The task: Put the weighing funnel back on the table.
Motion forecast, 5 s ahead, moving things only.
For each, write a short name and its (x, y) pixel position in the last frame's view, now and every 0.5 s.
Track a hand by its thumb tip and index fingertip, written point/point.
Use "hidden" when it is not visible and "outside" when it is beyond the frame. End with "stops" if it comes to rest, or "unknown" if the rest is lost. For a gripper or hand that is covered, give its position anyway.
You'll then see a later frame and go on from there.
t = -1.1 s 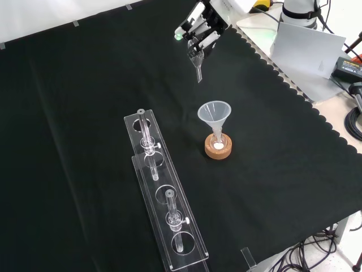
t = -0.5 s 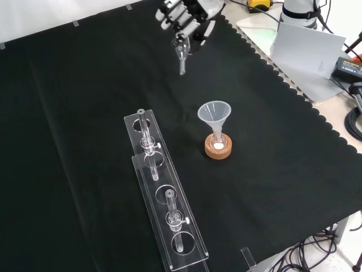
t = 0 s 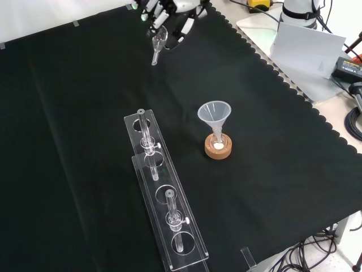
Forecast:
clear glass weighing funnel: (159, 42) (147, 45) (141, 54) (140, 63) (142, 73) (143, 83) (144, 88) (146, 91) (147, 93) stops
five-fingered robot hand: (169, 46)/(150, 33) (156, 51)/(137, 37) (151, 60)/(131, 46) (150, 69)/(131, 56) (151, 79)/(133, 67) (152, 88)/(135, 76) (153, 93)/(135, 82) (156, 96)/(138, 85) (157, 98)/(138, 86) (158, 99)/(134, 88) (156, 92)/(128, 81)

